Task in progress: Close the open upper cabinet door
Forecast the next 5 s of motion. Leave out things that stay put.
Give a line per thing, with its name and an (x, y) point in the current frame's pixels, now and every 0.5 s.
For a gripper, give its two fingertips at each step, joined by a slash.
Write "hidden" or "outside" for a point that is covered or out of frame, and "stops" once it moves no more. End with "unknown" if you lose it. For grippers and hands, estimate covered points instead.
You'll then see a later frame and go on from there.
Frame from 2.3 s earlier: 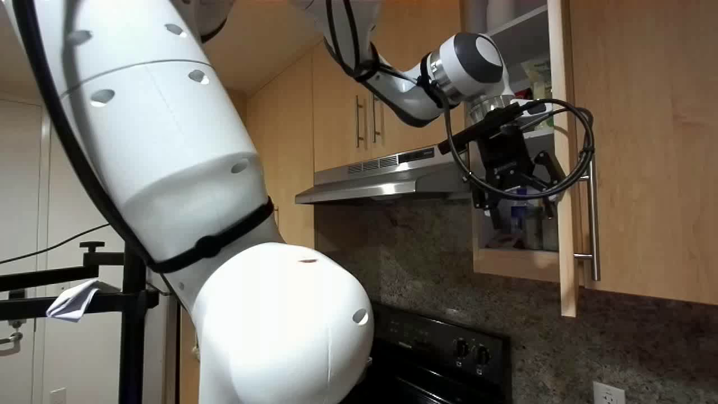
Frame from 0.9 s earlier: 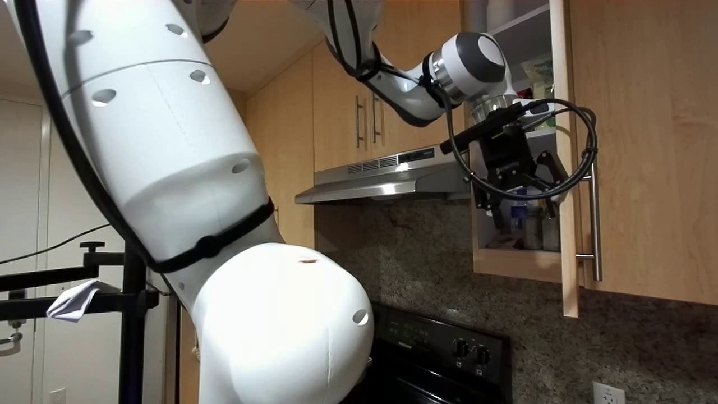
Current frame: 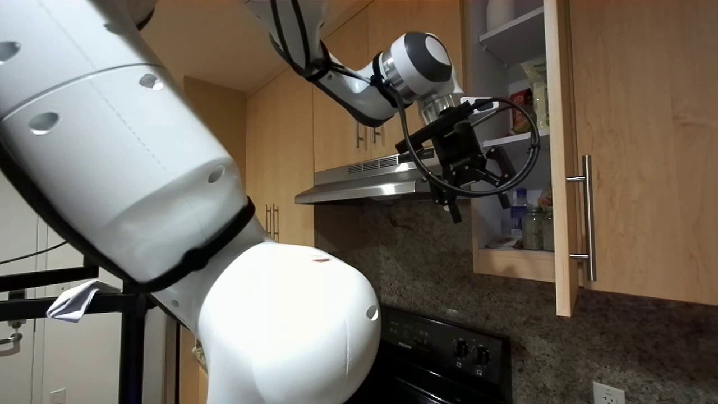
wooden cabinet door with steel handle: (562, 151) (562, 151) (562, 151) (562, 151) (562, 151) (562, 151) (562, 151) (560, 151) (550, 149) (531, 146) (523, 144)
gripper: (507, 208)/(462, 222) (515, 195)/(469, 210) (551, 155)/(497, 173) (652, 102)/(562, 126) (687, 107)/(585, 136) (683, 109)/(585, 140) (690, 49)/(601, 85) (673, 93)/(596, 110) (634, 90)/(568, 100) (579, 123)/(526, 129) (547, 131)/(501, 138)

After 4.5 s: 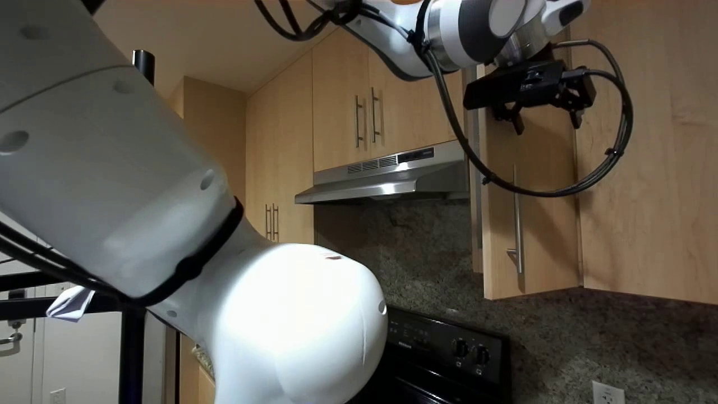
wooden cabinet door with steel handle: (530, 146) (522, 144) stops
gripper: (577, 125)/(525, 131) (545, 131)/(500, 137) (526, 129)/(484, 136) (513, 131)/(472, 138) (512, 134)/(473, 140) (508, 135)/(470, 142) (505, 136)/(469, 143) (505, 142)/(470, 148) (506, 144)/(471, 151) (525, 148)/(485, 154) (551, 161)/(505, 164)

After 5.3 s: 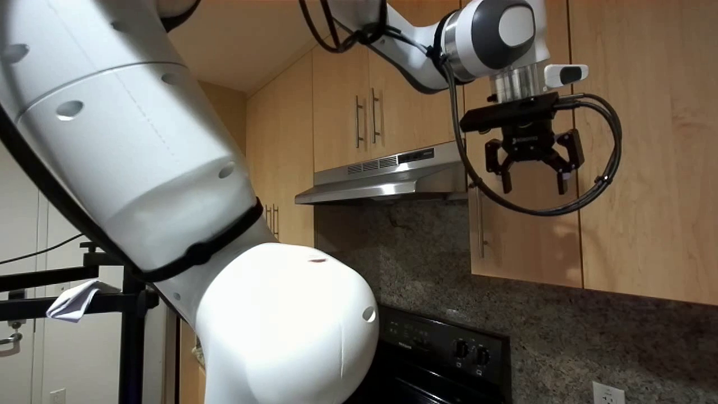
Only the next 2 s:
gripper: (562, 192)/(511, 191) (559, 237)/(504, 233) (540, 259)/(482, 253) (538, 255)/(478, 250) (536, 254)/(477, 249)

